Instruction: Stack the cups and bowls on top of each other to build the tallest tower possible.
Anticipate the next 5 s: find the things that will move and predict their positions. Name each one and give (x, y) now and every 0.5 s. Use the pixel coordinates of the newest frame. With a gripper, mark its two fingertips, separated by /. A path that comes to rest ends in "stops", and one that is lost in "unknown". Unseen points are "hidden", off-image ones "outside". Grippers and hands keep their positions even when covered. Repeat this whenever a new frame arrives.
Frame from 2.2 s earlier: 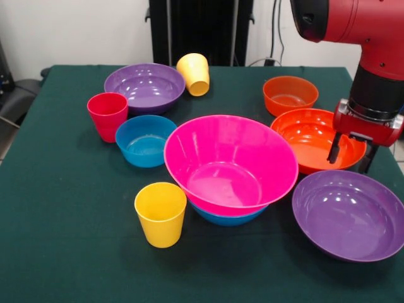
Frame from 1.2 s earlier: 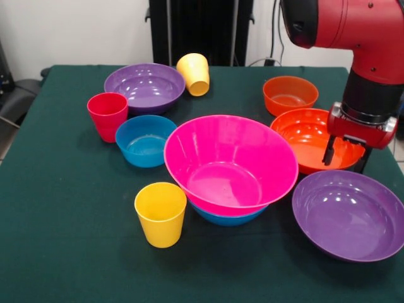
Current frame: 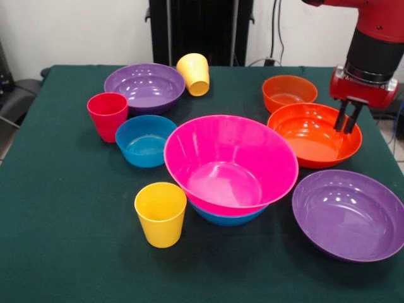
wide orange bowl: (314, 136) (314, 136) (314, 136) (315, 136) (315, 138) (312, 138) (311, 136) (318, 111) (330, 80) (339, 51) (342, 26)
small orange bowl: (290, 96) (290, 96) (290, 96) (290, 96) (290, 96) (290, 96) (290, 96) (290, 90) (290, 86) stops
gripper: (346, 133)/(341, 132) (349, 131)/(349, 131) (377, 129)/(354, 124) (368, 137)/(346, 132) (353, 155)/(338, 152) (349, 153)/(343, 151) (349, 148)/(343, 147) (358, 113)/(358, 113) (373, 82)/(373, 82) (384, 51)/(384, 51) (389, 26)/(389, 26)

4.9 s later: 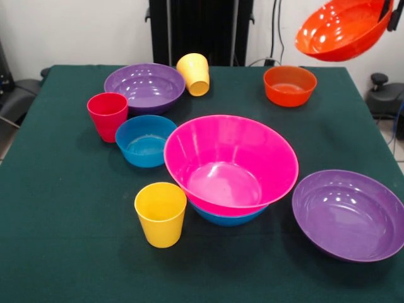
wide orange bowl: (344, 27) (323, 28) (295, 32) (273, 38) (258, 59) (251, 90) (245, 115) (233, 143) (229, 167) stops
gripper: (390, 28)/(390, 28) (375, 30)/(375, 30) (343, 35)/(343, 35) (319, 39)/(319, 39) (311, 67)/(311, 67) (304, 103)/(304, 103) (296, 125)/(296, 125) (286, 143)/(271, 139) (296, 150)/(264, 141) (304, 151)/(272, 142) (314, 150)/(282, 143)

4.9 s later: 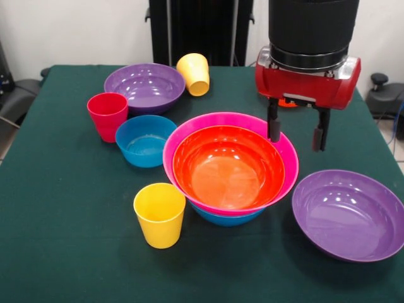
wide purple bowl: (350, 216) (350, 216) (350, 216) (350, 216) (350, 216) (350, 216) (350, 216) (350, 216) (355, 212) (359, 209) (360, 209)
gripper: (313, 151)/(280, 143) (332, 149)/(299, 142) (368, 144)/(334, 138) (361, 168)/(330, 162) (334, 197)/(307, 190) (340, 202)/(314, 195) (339, 207)/(314, 200) (345, 200)/(320, 193) (378, 186)/(353, 178) outside/(381, 170) outside/(391, 173)

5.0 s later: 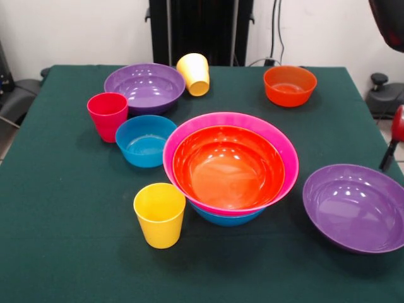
wide purple bowl: (360, 209) (357, 213) (355, 217) stops
gripper: outside/(390, 173) outside/(392, 182) outside outside outside outside outside/(378, 239) (379, 251)/(379, 251) (377, 251)/(377, 251) (398, 256)/(367, 243) (391, 240)/(362, 226)

